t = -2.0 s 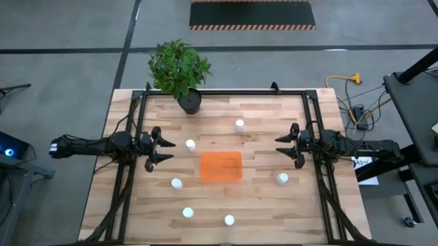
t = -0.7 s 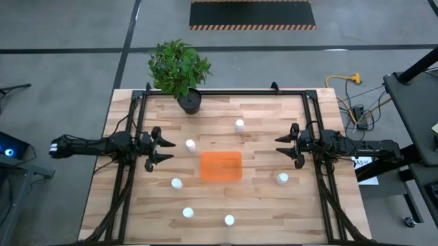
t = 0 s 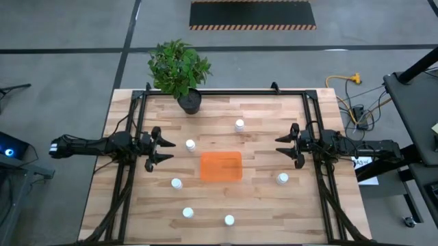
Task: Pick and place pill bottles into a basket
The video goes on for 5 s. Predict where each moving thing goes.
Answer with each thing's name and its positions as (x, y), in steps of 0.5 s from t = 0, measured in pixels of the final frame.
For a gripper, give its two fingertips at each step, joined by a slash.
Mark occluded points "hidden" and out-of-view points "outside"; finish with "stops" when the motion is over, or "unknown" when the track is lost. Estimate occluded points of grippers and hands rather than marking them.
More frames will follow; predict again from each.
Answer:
robot's right gripper: (276, 149)/(275, 140) (288, 138)/(285, 131) (355, 119)/(348, 109) (378, 88)/(372, 78) (431, 60)/(416, 50) (348, 85)/(339, 73) (307, 112)/(303, 104) (300, 149)/(294, 141) (302, 178)/(297, 169) (295, 182)/(292, 172) (290, 184)/(288, 174)

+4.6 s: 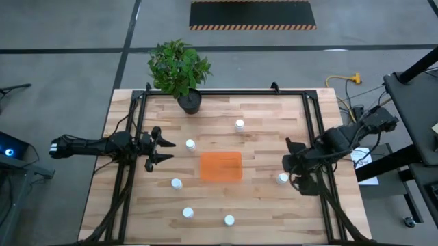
robot's right gripper: (293, 183)/(290, 174) (290, 184)/(288, 175) (289, 185)/(287, 172) (287, 184)/(285, 170) (282, 183)/(281, 169) (282, 182)/(280, 169) (281, 184)/(280, 171) (283, 183)/(281, 174) (276, 181)/(275, 174) (254, 173)/(252, 166) (239, 176)/(236, 169)

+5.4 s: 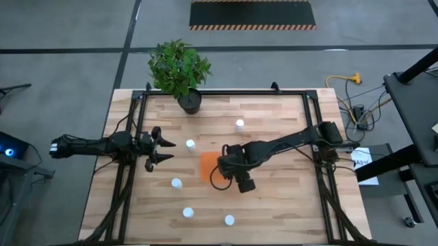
robot's right gripper: (236, 176)/(233, 170) (236, 177)/(233, 169) (237, 178)/(233, 168) (233, 159)/(232, 149) (234, 147)/(234, 136) (239, 139)/(241, 129) (240, 127)/(242, 118) (239, 126)/(242, 114) (238, 129)/(240, 118) (237, 128)/(239, 117) (238, 125)/(239, 119)

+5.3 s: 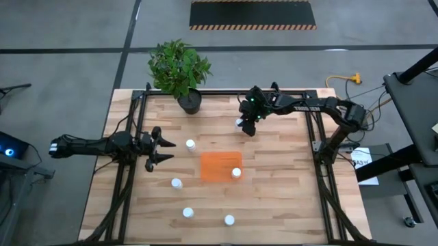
white pill bottle: (240, 124) (238, 128) (236, 153) (237, 157) (236, 159) stops
robot's right gripper: (237, 125)/(238, 120) (236, 129)/(236, 124) (236, 154)/(235, 147) (236, 158)/(236, 152) (235, 162)/(235, 156) (233, 163)/(233, 157) (234, 165)/(234, 155) (232, 163)/(232, 153) (232, 163)/(232, 153) (232, 163)/(232, 153) (227, 161)/(229, 152)

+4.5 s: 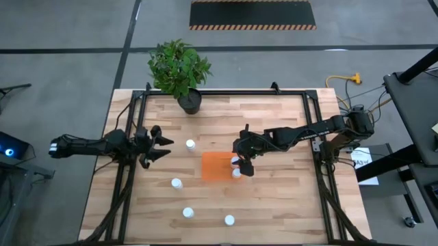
robot's right gripper: (232, 163)/(232, 153) (227, 161)/(229, 152) (221, 165)/(224, 159) (242, 201)/(234, 194) (240, 197)/(233, 186) (246, 204)/(243, 191) (245, 212)/(243, 199) (226, 225)/(226, 213) (231, 230)/(229, 217) (233, 229)/(230, 215) (233, 230)/(228, 212)

